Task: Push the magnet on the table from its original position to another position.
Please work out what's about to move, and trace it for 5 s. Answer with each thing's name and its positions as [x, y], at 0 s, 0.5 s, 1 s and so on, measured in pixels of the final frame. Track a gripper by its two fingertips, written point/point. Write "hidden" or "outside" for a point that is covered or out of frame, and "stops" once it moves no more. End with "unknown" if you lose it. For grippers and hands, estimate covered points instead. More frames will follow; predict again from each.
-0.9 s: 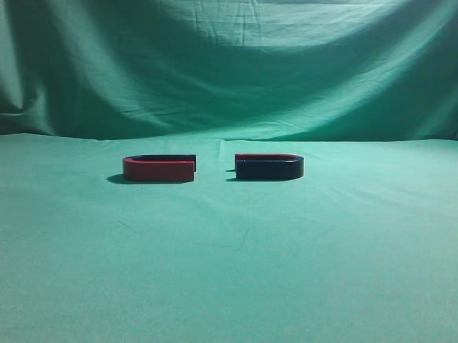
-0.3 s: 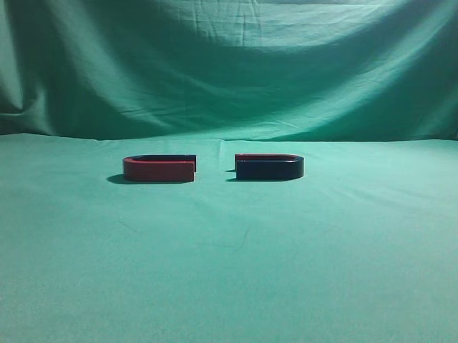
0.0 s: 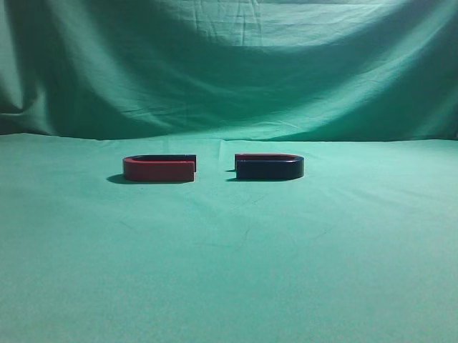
red and blue horseshoe magnet: [269, 166] [269, 166] [269, 166] [269, 166] [269, 166] [269, 166] [269, 166] [259, 166] [236, 166] [231, 167] [231, 167]
robot's right gripper: outside outside outside outside [440, 49]/[440, 49] [359, 122]/[359, 122] [331, 162]/[331, 162] [305, 163]/[305, 163] [277, 163]/[277, 163] [273, 149]/[273, 149] outside

